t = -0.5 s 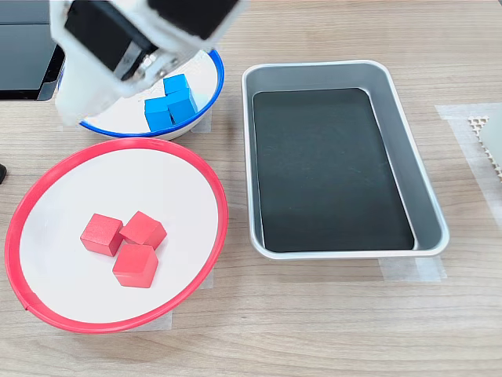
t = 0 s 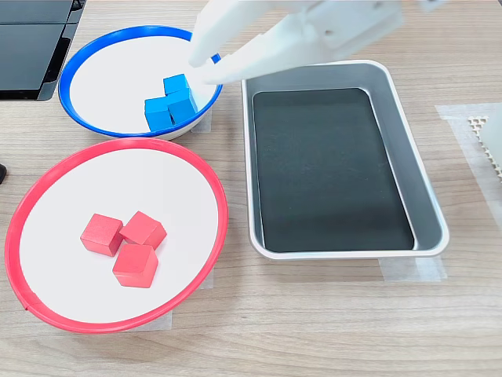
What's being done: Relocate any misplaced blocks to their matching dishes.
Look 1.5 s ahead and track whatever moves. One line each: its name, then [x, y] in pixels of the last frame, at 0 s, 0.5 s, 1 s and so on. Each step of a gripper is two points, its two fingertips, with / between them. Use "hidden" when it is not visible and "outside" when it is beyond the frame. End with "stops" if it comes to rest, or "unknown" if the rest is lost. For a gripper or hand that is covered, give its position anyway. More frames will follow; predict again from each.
gripper: [198, 67]/[198, 67] [316, 80]/[316, 80] [339, 109]/[339, 109] [339, 121]/[339, 121]

